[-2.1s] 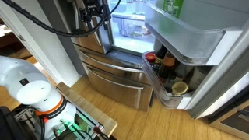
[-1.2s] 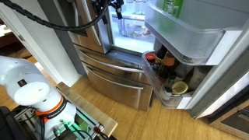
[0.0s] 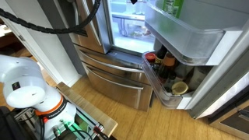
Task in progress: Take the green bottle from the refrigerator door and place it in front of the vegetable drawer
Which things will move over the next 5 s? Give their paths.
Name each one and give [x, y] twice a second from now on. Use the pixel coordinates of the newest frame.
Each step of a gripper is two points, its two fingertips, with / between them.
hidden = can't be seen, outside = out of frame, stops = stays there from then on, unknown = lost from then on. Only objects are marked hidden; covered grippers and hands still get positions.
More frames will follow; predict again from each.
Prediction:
green bottle: [171, 10] [171, 10] [171, 10] [171, 10] [171, 10] [171, 10] [172, 10] [176, 8] [183, 6] [179, 4] [172, 3]
gripper: outside/[137, 2] outside/[139, 3] outside outside outside outside outside outside outside outside outside

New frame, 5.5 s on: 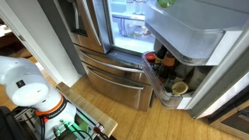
green bottle: [166, 2] [140, 4] [118, 7] [121, 7] [126, 8] [131, 10] [135, 16] [135, 25] [137, 29] [139, 33] [139, 34]
gripper: outside outside outside outside outside outside/[127, 0] [140, 9]/[132, 10] [139, 20]/[131, 21] [142, 25]/[135, 26] [143, 29]/[136, 30] [143, 30]/[136, 31]

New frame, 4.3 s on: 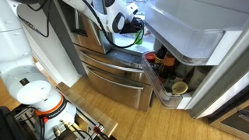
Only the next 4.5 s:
gripper: [143, 28]/[136, 29] [143, 29]/[136, 30] [142, 31]/[135, 32] [145, 29]/[135, 30] [148, 24]/[138, 25] [150, 21]/[140, 22] [149, 12]/[139, 12] [140, 7]/[131, 7] [134, 2]/[125, 2] [135, 2]/outside

